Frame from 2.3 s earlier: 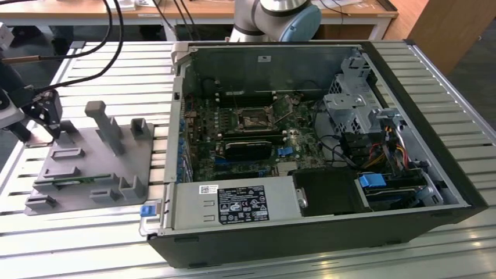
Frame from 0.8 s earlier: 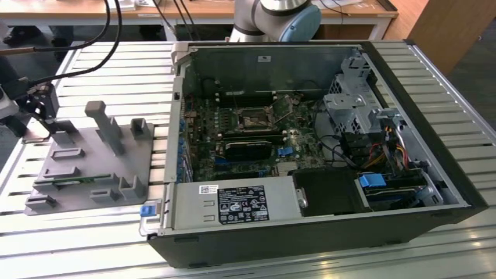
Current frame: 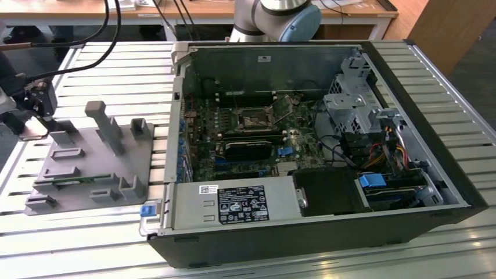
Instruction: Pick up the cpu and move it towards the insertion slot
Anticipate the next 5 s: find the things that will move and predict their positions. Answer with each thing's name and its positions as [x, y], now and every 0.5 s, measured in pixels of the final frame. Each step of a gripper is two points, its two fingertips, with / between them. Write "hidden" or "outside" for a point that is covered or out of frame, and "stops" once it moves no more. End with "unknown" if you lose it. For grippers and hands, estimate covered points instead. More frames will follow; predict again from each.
square silver CPU: [34, 129] [33, 127] [32, 126] [31, 125] [30, 124] [29, 122] [27, 120] [26, 118] [24, 115] [22, 112] [21, 110]
gripper: [49, 127]/[22, 130] [48, 126]/[21, 128] [47, 124]/[20, 127] [46, 122]/[19, 125] [46, 121]/[18, 124] [45, 119]/[17, 122] [43, 118]/[15, 120] [42, 115]/[14, 118] [41, 113]/[12, 115] [39, 110]/[10, 112] [37, 107]/[8, 110]

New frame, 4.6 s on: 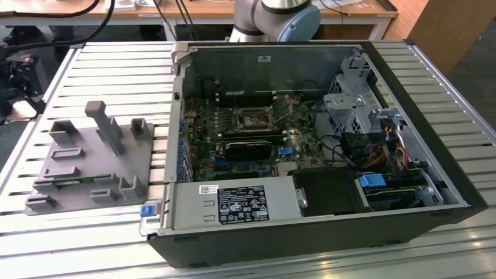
square silver CPU: [22, 112] [20, 110] [19, 108] [17, 105] [15, 103] [13, 100] [11, 96] [8, 92] [7, 89] [9, 88] [15, 88]
gripper: [39, 109]/[10, 112] [37, 107]/[8, 109] [36, 105]/[6, 107] [34, 103]/[5, 105] [33, 100]/[3, 103] [31, 98]/[1, 100] [28, 93]/outside [25, 90]/outside [22, 87]/outside [26, 85]/outside [34, 85]/[2, 87]

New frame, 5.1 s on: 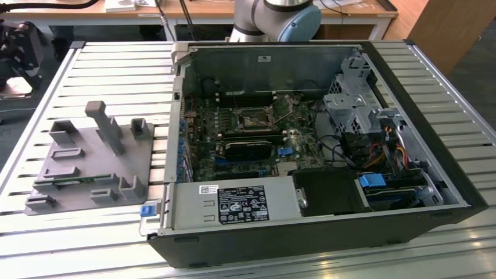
square silver CPU: [16, 88] [23, 88] [27, 88] [30, 87] [34, 87] [35, 86] [36, 84] [38, 83] [43, 82] [48, 82] [52, 82]
gripper: [35, 85]/[3, 87] [41, 85]/[10, 87] [45, 85]/[14, 87] [49, 85]/[18, 87] [52, 85]/[21, 87] [53, 84]/[23, 86] [53, 81]/[21, 83] [55, 80]/[24, 82] [60, 79]/[29, 81] [65, 79]/[34, 81] [68, 79]/[37, 81]

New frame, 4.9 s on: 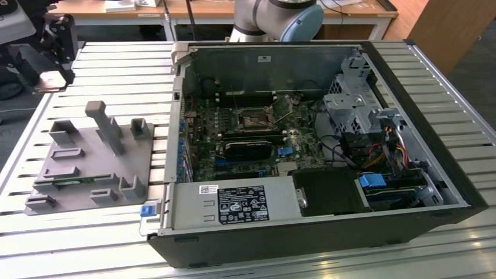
square silver CPU: [51, 82] [53, 81] [57, 81] [60, 81] [63, 81] [64, 80] [64, 78] [63, 76] [63, 74] [65, 73] [70, 73]
gripper: [67, 79]/[36, 81] [70, 79]/[39, 81] [73, 79]/[42, 81] [76, 78]/[45, 80] [79, 78]/[48, 80] [81, 78]/[50, 80] [80, 76]/[50, 78] [79, 73]/[48, 75] [78, 71]/[47, 73] [82, 70]/[50, 72] [86, 70]/[55, 72]

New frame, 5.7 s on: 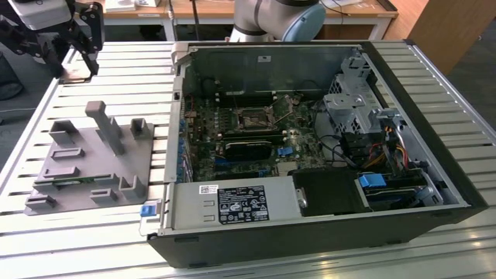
square silver CPU: [76, 73] [81, 73] [85, 73] [87, 72] [88, 70] [89, 68] [92, 67] [95, 67] [98, 67] [101, 67] [104, 67]
gripper: [93, 70]/[62, 72] [97, 70]/[66, 72] [102, 70]/[71, 72] [105, 69]/[74, 71] [105, 66]/[74, 68] [106, 65]/[74, 67] [109, 64]/[78, 66] [112, 63]/[81, 65] [114, 63]/[83, 65] [117, 63]/[86, 65] [121, 63]/[90, 65]

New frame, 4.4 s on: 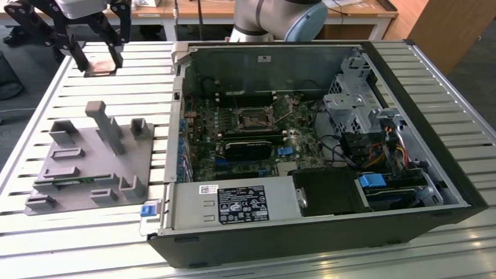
square silver CPU: [100, 67] [103, 67] [107, 66] [112, 66] [116, 66] [121, 65] [126, 65] [131, 65] [136, 65] [141, 65] [146, 65]
gripper: [117, 63]/[86, 65] [120, 63]/[89, 65] [123, 63]/[93, 65] [128, 63]/[97, 65] [132, 63]/[102, 65] [137, 63]/[106, 64] [142, 63]/[111, 64] [147, 62]/[117, 64] [152, 62]/[123, 64] [157, 62]/[128, 64] [162, 62]/[133, 64]

